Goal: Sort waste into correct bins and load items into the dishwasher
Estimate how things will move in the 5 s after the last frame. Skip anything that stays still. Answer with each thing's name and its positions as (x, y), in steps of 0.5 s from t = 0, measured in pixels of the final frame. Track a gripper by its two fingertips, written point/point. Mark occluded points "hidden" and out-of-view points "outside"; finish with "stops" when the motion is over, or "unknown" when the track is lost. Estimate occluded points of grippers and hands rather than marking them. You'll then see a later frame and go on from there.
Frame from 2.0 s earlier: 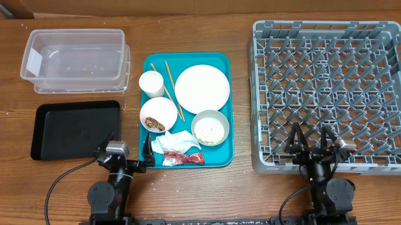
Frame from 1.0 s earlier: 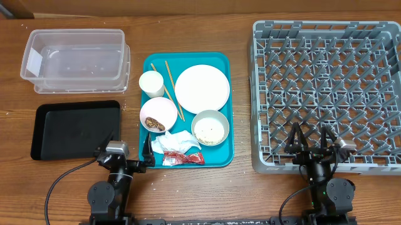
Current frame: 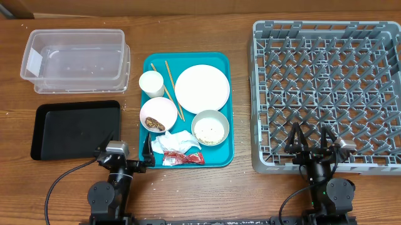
robot's left gripper: (115, 131)/(148, 133) (114, 130)/(148, 132) (118, 120)/(154, 131) (112, 84)/(150, 90) (129, 71)/(159, 67) (146, 81)/(174, 81) (147, 76)/(173, 76) (160, 81)/(174, 82) (136, 69)/(153, 70) (137, 75)/(153, 76) (148, 82)/(149, 82)
robot's right gripper: (296, 123)/(323, 127) (296, 123)/(323, 127) (289, 127)/(320, 125) (298, 119)/(334, 116) (282, 105)/(315, 105) (275, 106)/(307, 106) (274, 106)/(305, 106) (272, 106)/(302, 106) stops

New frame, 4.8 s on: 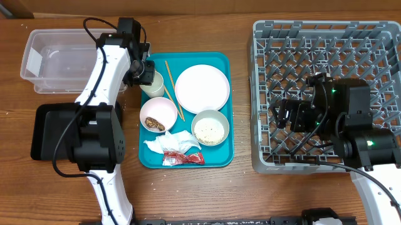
white paper cup: (152, 84) (162, 67) (182, 55) (225, 69) (235, 69) (237, 67) (239, 65) (240, 67) (241, 69) (249, 65) (267, 71)
robot's left gripper: (140, 81)/(150, 82) (152, 78)/(152, 78) (170, 53)/(170, 53) (221, 69)/(221, 69) (225, 68)/(225, 68) (231, 68)/(231, 68) (231, 67)/(231, 67) (231, 69)/(231, 69) (231, 70)/(231, 69) (230, 72)/(232, 69) (222, 67)/(227, 66)
robot's right gripper: (272, 107)/(302, 108) (271, 103)/(301, 103) (247, 87)/(266, 79) (238, 91)/(246, 77) (238, 90)/(242, 76) (239, 86)/(242, 69) (240, 80)/(243, 65) (242, 78)/(247, 58) (242, 78)/(246, 62) (244, 75)/(247, 65) (275, 70)/(280, 71)

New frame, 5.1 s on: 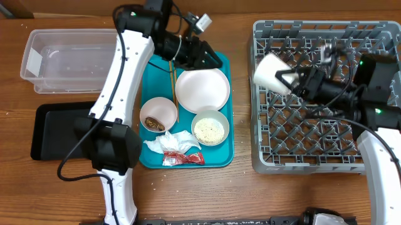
white paper cup: (273, 74) (282, 114) (284, 141) (278, 141) stops
crumpled white napkin: (173, 143) (173, 143) (173, 143) (173, 143) (173, 143) (173, 143) (173, 143) (173, 143) (177, 145) (175, 149) (160, 92)
red wrapper: (183, 159) (183, 159) (183, 159) (183, 159) (183, 159) (183, 159) (183, 159) (183, 159) (183, 159) (179, 176) (158, 124)
robot's left gripper: (214, 64)/(220, 62) (165, 57)/(178, 56) (150, 57)/(164, 57) (149, 58)/(164, 59) (144, 54)/(161, 54) (143, 73)/(155, 72) (160, 128)/(182, 125) (162, 144)/(187, 136) (160, 151)/(182, 143) (169, 154)/(169, 154) (161, 101)/(162, 101)
robot's right gripper: (277, 77)/(284, 81) (290, 116)/(307, 124) (282, 135)/(302, 141) (266, 138)/(298, 146) (267, 105)/(302, 115) (234, 105)/(266, 109) (249, 97)/(282, 103) (257, 101)/(291, 106) (258, 104)/(292, 108) stops

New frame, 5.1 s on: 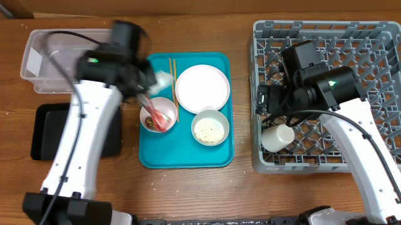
crumpled white napkin: (157, 81) (83, 33) (90, 71) stops
red wrapper: (154, 113) (100, 65) (102, 69) stops
pink bowl: (159, 114) (159, 114) (159, 114) (159, 114) (159, 114) (159, 114) (159, 114) (157, 119) (149, 111) (131, 109) (113, 106)
robot's left gripper: (148, 87)/(148, 87) (77, 42)/(77, 41) (78, 64)/(94, 45) (83, 70)/(109, 52) (163, 102)/(189, 104) (173, 111)/(191, 112) (175, 116)/(181, 116) (175, 120)/(175, 120) (173, 101)/(174, 101) (137, 98)/(137, 98) (106, 98)/(106, 98)
robot's right gripper: (258, 105)/(292, 109) (257, 103)/(292, 107) (256, 100)/(290, 104) (244, 94)/(276, 95) (252, 86)/(284, 90) (258, 92)/(291, 96) (259, 94)/(291, 98) stops

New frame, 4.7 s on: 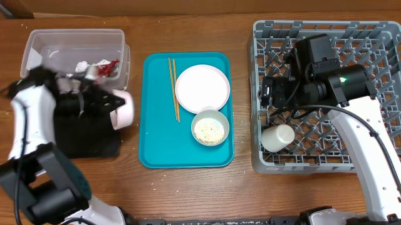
pink bowl: (122, 109) (107, 104) (112, 100) (139, 104) (154, 112) (156, 118) (159, 122) stops
grey bowl: (210, 128) (210, 128) (210, 128) (210, 128) (210, 128) (210, 128) (210, 128) (209, 127) (204, 127) (197, 125) (173, 108)
white rice: (209, 131) (209, 131) (209, 131) (209, 131) (209, 131) (209, 131) (209, 131) (208, 131) (203, 130) (196, 128) (170, 110)
robot's left gripper: (124, 101)/(124, 101) (98, 95)/(98, 95) (97, 92)/(97, 92) (155, 92)/(155, 92) (172, 120)/(175, 120) (177, 95)/(193, 97) (219, 116)/(235, 125) (217, 129)/(230, 137) (216, 137)/(218, 139) (216, 140)/(216, 140) (190, 110)/(191, 110)
robot's right gripper: (260, 96)/(293, 99) (260, 97)/(293, 100) (260, 98)/(293, 101) (260, 98)/(293, 101) (260, 98)/(293, 101) (263, 91)/(296, 94) (317, 70)/(347, 87) (315, 71)/(345, 88) stops

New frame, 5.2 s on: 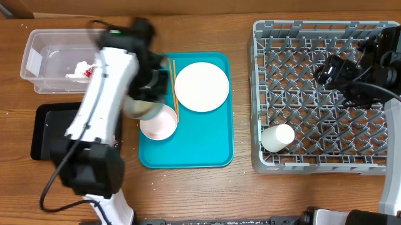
grey bowl: (143, 102) (122, 110) (108, 119) (90, 112) (86, 109) (111, 106) (175, 102) (202, 120) (206, 126) stops
white rice: (140, 105) (115, 115) (103, 128) (87, 137) stops
robot's left gripper: (161, 100)/(161, 100) (130, 104)/(130, 104) (108, 111)/(108, 111) (80, 103)/(80, 103) (75, 99)/(75, 99) (88, 95)/(88, 95) (186, 88)/(186, 88) (223, 132)/(223, 132) (211, 118)/(223, 122) (141, 73)/(156, 70) (142, 74)/(156, 71)
robot's right gripper: (314, 75)/(344, 91) (314, 77)/(344, 93) (314, 77)/(344, 94) (314, 78)/(344, 95) (314, 78)/(344, 95) (314, 78)/(344, 95) (314, 78)/(344, 95) (314, 78)/(344, 94) (311, 78)/(341, 93) (233, 96)/(258, 95) (212, 124)/(230, 121)

